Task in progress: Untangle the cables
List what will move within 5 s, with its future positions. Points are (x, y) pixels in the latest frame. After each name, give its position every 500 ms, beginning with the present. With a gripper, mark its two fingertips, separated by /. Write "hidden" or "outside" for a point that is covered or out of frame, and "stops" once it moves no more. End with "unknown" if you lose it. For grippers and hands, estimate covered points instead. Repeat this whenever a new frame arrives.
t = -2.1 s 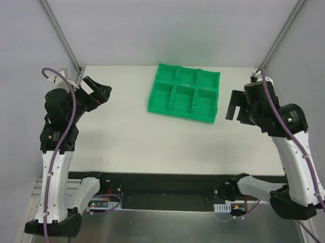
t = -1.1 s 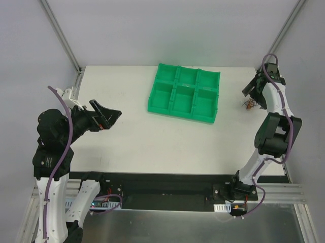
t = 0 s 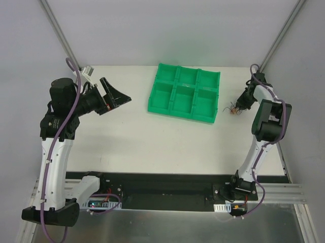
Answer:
tangled bundle of orange and blue cables: (234, 110) (214, 147) (192, 142) (180, 149) (180, 149) (180, 149) (180, 149) (182, 149) (182, 147) (167, 139) (165, 137)
thin black cable: (237, 107) (216, 139) (187, 130) (172, 140) (172, 140) (172, 140) (170, 137) (164, 121) (152, 96) (149, 85) (143, 74)
thin white cable: (234, 110) (214, 146) (191, 141) (176, 148) (176, 148) (176, 148) (177, 148) (180, 147) (181, 145) (165, 137) (163, 136)
robot's left gripper: (119, 103)/(130, 97) (136, 104)/(147, 98) (146, 111)/(157, 105) (158, 127)/(165, 123) (158, 131)/(166, 129) (161, 136)/(167, 135) (162, 132)/(163, 132) (145, 99)/(145, 100) (130, 62)/(131, 62) (134, 59)/(135, 59) (135, 57)/(136, 57)
robot's right gripper: (237, 108)/(238, 108) (215, 143)/(216, 143) (188, 136)/(189, 136) (188, 142)/(197, 141) (186, 140)/(193, 138) (180, 143)/(186, 142) (177, 143)/(182, 142) (183, 143)/(186, 142) (184, 143)/(188, 142) (179, 132)/(189, 130) (154, 121)/(162, 120)

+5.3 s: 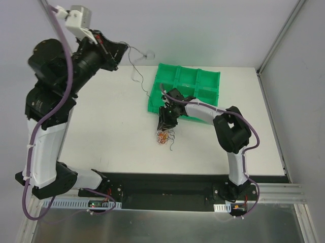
tangled bundle of orange and blue cables: (165, 137) (173, 144) stops
thin black cable: (139, 66) (125, 68) (158, 74) (167, 85) (175, 97) (175, 101) (174, 99) (170, 95) (171, 92) (158, 83) (177, 95)
thin white cable: (162, 136) (172, 141) stops
robot's left gripper: (126, 44)/(127, 44) (114, 30)/(114, 30) (149, 61)/(149, 61) (161, 64)/(161, 64) (166, 70)/(166, 70) (168, 73)/(168, 73) (168, 73)/(169, 73) (148, 63)/(149, 63) (151, 60)/(152, 60) (161, 50)/(162, 50) (169, 58)/(170, 58)
robot's right gripper: (158, 129)/(162, 130) (169, 134)/(179, 133) (184, 108)/(194, 105) (179, 84)/(186, 82) (178, 90)/(184, 88) (182, 91)/(188, 87) (184, 92)/(184, 92) (204, 101)/(204, 101) (205, 107)/(205, 107) (189, 106)/(201, 101) (177, 68)/(186, 66)

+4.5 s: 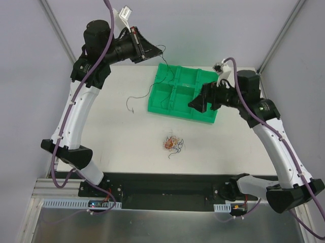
thin black cable: (157, 83) (178, 96) (173, 96) (175, 95) (172, 90) (170, 90) (176, 97) (179, 92) (202, 84) (206, 88) (205, 95)
robot's left gripper: (162, 51)/(162, 50) (170, 58)/(170, 58) (174, 62)/(174, 62) (174, 62)/(174, 62) (173, 61)/(173, 61) (173, 61)/(173, 61) (173, 61)/(173, 61) (165, 65)/(173, 62) (131, 83)/(143, 79) (128, 88)/(141, 84) (132, 88)/(144, 83)
robot's right gripper: (189, 104)/(201, 99) (177, 67)/(185, 66) (169, 77)/(174, 77) (177, 80)/(179, 78) (169, 78)/(172, 77) (174, 77)/(174, 77) (173, 76)/(177, 76) (183, 71)/(183, 71) (204, 66)/(204, 66) (212, 72)/(212, 72) (208, 82)/(208, 82)

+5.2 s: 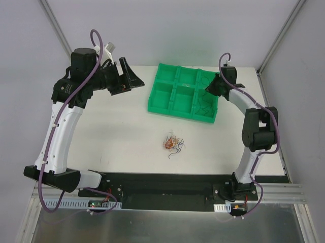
thin black cable: (205, 99) (206, 105) (205, 108) (205, 111) (205, 111) (205, 107) (205, 101) (206, 105) (207, 106) (207, 105) hidden
robot's left gripper: (132, 87)/(144, 83) (131, 90)/(143, 85) (133, 91)/(144, 86) (134, 92)/(145, 87) (137, 94)/(148, 89) (140, 97)/(152, 92) (139, 100)/(150, 95) (136, 101)/(148, 97) (138, 105)/(150, 101) (148, 119)/(160, 117) (158, 130)/(166, 128)
robot's right gripper: (207, 89)/(207, 89) (205, 101)/(205, 101) (205, 100)/(207, 100) (201, 96)/(213, 100) (197, 120)/(208, 122) (201, 121)/(201, 121) (205, 99)/(205, 99) (204, 104)/(204, 104) (205, 108)/(207, 108) (205, 103)/(214, 105) (176, 143)/(183, 142)

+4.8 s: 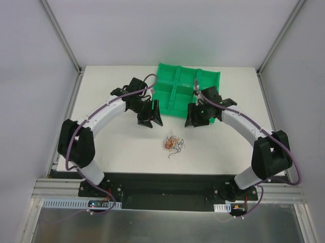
tangled bundle of orange and blue cables: (173, 144) (173, 144) (173, 144) (169, 134) (168, 122) (182, 128) (170, 129) (162, 118) (149, 147) (168, 114) (164, 132)
thin white cable: (172, 141) (172, 141) (171, 140) (169, 129) (171, 115) (180, 106) (172, 108) (162, 96) (154, 98) (166, 93) (165, 100)
robot's left gripper: (154, 126)/(162, 124) (166, 132)/(172, 131) (171, 135)/(172, 135) (175, 120)/(175, 120) (176, 92)/(177, 92) (176, 78)/(177, 78) (179, 79)/(179, 79) (168, 60)/(168, 60) (152, 44)/(152, 44) (164, 59)/(165, 59) (170, 59)/(170, 59)
robot's right gripper: (186, 125)/(194, 125) (176, 141)/(182, 140) (177, 138)/(185, 136) (170, 134)/(178, 133) (169, 133)/(176, 133) (177, 128)/(187, 128) (169, 115)/(179, 114) (166, 127)/(171, 127) (170, 126)/(180, 125) (167, 117)/(176, 110) (170, 102)/(181, 98)

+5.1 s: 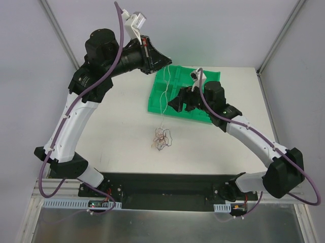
tangled bundle of orange and blue cables: (161, 139) (169, 130) (172, 119) (169, 134) (169, 125) (164, 119) (159, 128) (160, 128) (165, 130) (179, 130) (183, 130)
thin white cable: (165, 102) (169, 98) (170, 90) (170, 96) (170, 91) (166, 78) (156, 78) (150, 73) (112, 54) (111, 71) (150, 96)
robot's left gripper: (172, 59)/(172, 60) (172, 61)/(173, 61) (174, 59)/(174, 59) (175, 60)/(175, 60) (175, 60)/(175, 60) (163, 36)/(164, 36) (153, 33)/(154, 33) (149, 22)/(149, 22) outside (100, 8)/(100, 7) (139, 73)/(140, 73)
robot's right gripper: (168, 103)/(179, 99) (169, 111)/(179, 106) (164, 108)/(174, 104) (170, 114)/(178, 109) (168, 109)/(179, 105) (164, 116)/(170, 115) (168, 125)/(178, 123) (157, 118)/(166, 116) (155, 133)/(161, 132) (186, 139)/(194, 138) (194, 131)/(205, 130)

